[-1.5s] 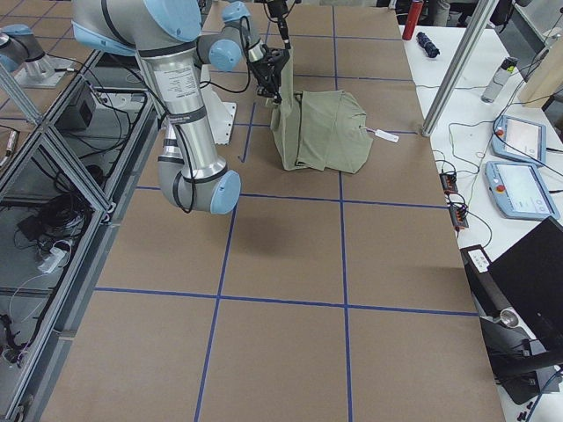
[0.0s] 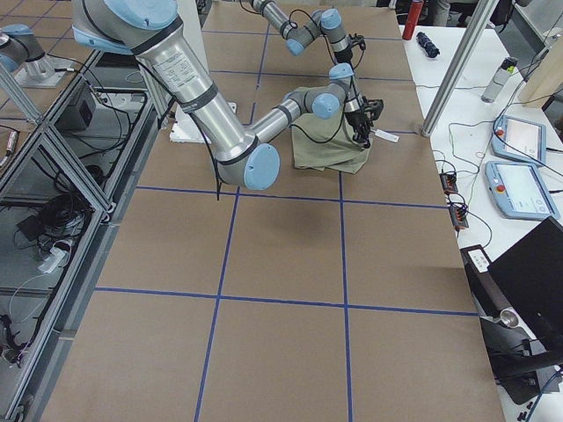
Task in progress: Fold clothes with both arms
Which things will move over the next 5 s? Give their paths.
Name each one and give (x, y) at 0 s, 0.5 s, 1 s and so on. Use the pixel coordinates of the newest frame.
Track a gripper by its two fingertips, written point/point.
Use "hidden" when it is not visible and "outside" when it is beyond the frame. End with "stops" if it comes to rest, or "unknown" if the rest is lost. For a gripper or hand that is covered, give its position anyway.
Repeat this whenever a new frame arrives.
olive green shirt: (331, 130) (331, 130) (331, 130) (331, 130) (331, 130) (331, 130) (331, 130) (330, 122) (328, 110) (340, 105) (351, 100)
robot's left gripper: (352, 83)/(352, 84) (351, 86)/(351, 87) (348, 79)/(348, 86) (324, 71)/(323, 78) (300, 87)/(301, 91) (298, 92)/(300, 96) (299, 95)/(300, 96) (301, 90)/(301, 90) (332, 70)/(332, 70) (372, 66)/(372, 66) (383, 65)/(383, 67)
robot's right gripper: (368, 147)/(368, 148) (368, 153)/(368, 153) (366, 148)/(363, 157) (360, 140)/(356, 155) (359, 139)/(356, 155) (359, 139)/(356, 155) (359, 139)/(356, 155) (359, 140)/(355, 155) (358, 138)/(354, 153) (356, 136)/(353, 151) (353, 130)/(349, 145)

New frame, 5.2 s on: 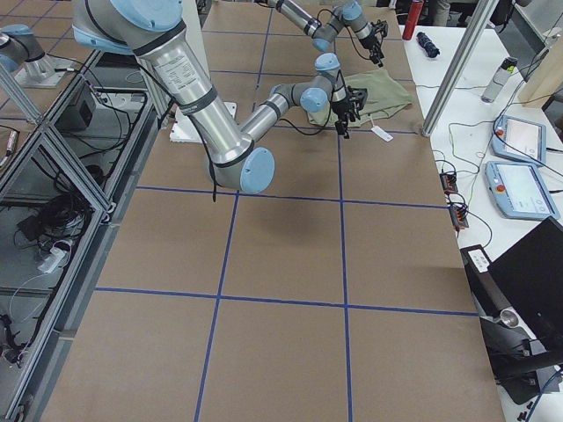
olive green shirt: (356, 98) (356, 98) (356, 98) (356, 98) (356, 98) (355, 98) (355, 98) (345, 106) (331, 116) (318, 127) (316, 127)
robot's left gripper: (380, 61)/(379, 68) (368, 53)/(366, 63) (367, 53)/(365, 62) stops
robot's right gripper: (353, 122)/(347, 138) (355, 108)/(348, 122) (353, 113)/(347, 124) (350, 119)/(346, 127) (347, 120)/(343, 128) (345, 124)/(344, 126) (345, 121)/(344, 121) (323, 126)/(323, 126) (292, 135)/(292, 136) (282, 140)/(282, 143) (286, 129)/(285, 139)

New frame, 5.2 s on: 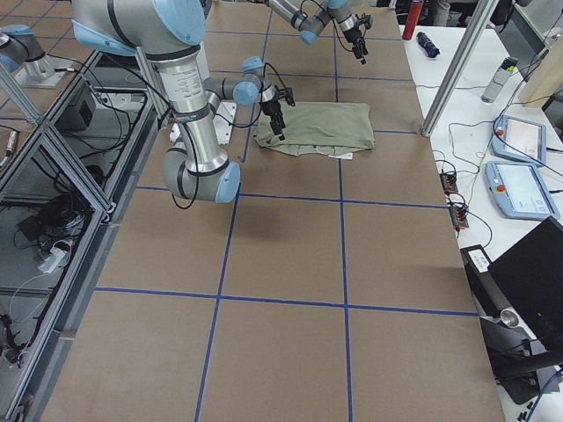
robot's left gripper: (364, 57)/(362, 66) (364, 57)/(362, 66) (364, 58)/(362, 66) (362, 59)/(361, 67) (362, 59)/(361, 67) (362, 59)/(360, 67) (362, 60)/(360, 67) (361, 61)/(360, 68) (361, 61)/(359, 69) (358, 65)/(357, 71) (323, 79)/(324, 80)
robot's right gripper: (284, 129)/(283, 140) (274, 127)/(277, 135) (277, 129)/(282, 136) (274, 135)/(280, 142) (275, 139)/(275, 139) (275, 140)/(275, 140) (274, 147)/(274, 147) (273, 151)/(273, 152) (267, 151)/(266, 152) (271, 142)/(267, 151) (280, 122)/(272, 141)

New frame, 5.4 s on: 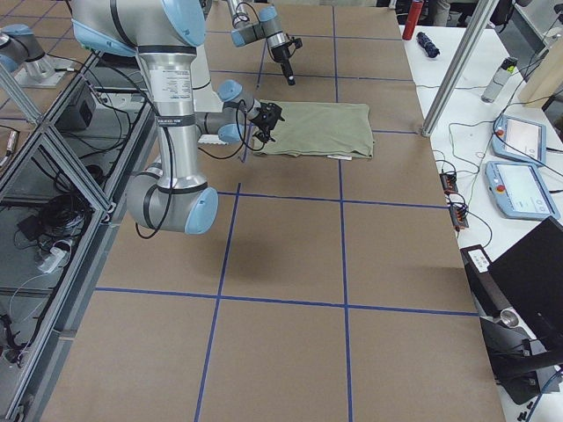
robot's left gripper: (291, 87)/(293, 87) (271, 97)/(274, 98) (263, 101)/(267, 103) (261, 103)/(265, 105) (259, 105)/(263, 107) (260, 107)/(261, 108) (262, 104)/(262, 104) stops
robot's right gripper: (283, 122)/(275, 141) (286, 125)/(278, 144) (287, 125)/(278, 144) (287, 125)/(278, 144) (287, 126)/(278, 145) (287, 127)/(278, 144) (287, 124)/(279, 137) (275, 131)/(265, 142) (264, 134)/(254, 146) stops

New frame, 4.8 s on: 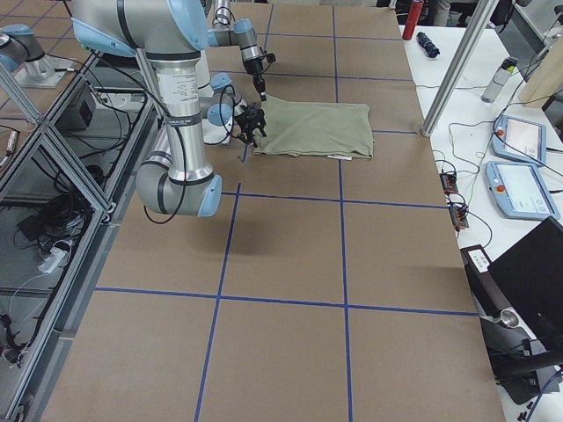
olive green shirt: (314, 128) (314, 128) (313, 127) (303, 125) (292, 122) (283, 120) (287, 122) (292, 125) (295, 126) (298, 128) (300, 128)
robot's left gripper: (263, 103)/(263, 103) (263, 103)/(263, 103) (263, 103)/(263, 103) (261, 97)/(261, 97) (251, 65)/(251, 65) (248, 60)/(248, 60) (266, 82)/(266, 82) (294, 85)/(294, 85) (312, 96)/(312, 96) (318, 99)/(318, 100) (318, 99)/(318, 100)
robot's right gripper: (265, 137)/(257, 147) (267, 136)/(260, 145) (266, 138)/(265, 140) (268, 129)/(267, 130) (251, 102)/(250, 103) (248, 100)/(247, 101) (263, 112)/(263, 113) (286, 120)/(285, 121) (302, 125)/(301, 126) (315, 128)/(314, 129) (320, 128)/(317, 133)

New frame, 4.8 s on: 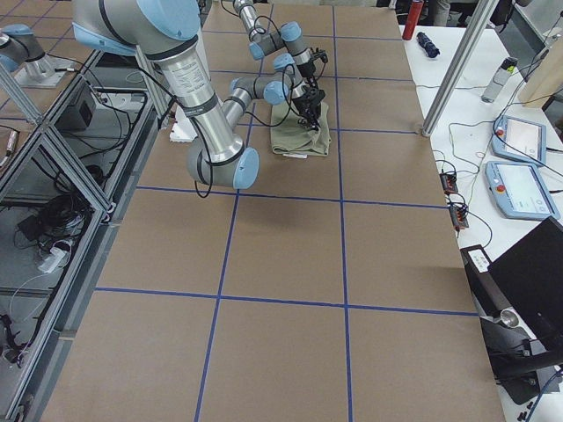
robot's left gripper: (318, 100)/(318, 100) (321, 92)/(322, 97) (323, 85)/(322, 93) stops
robot's right gripper: (318, 130)/(317, 131) (322, 121)/(314, 132) (303, 119)/(297, 132) (315, 133)/(311, 145) (347, 148)/(343, 159) (354, 136)/(349, 149) (338, 128)/(332, 140) (331, 134)/(326, 142) (327, 135)/(326, 136) (330, 138)/(330, 139) (335, 142)/(335, 142)

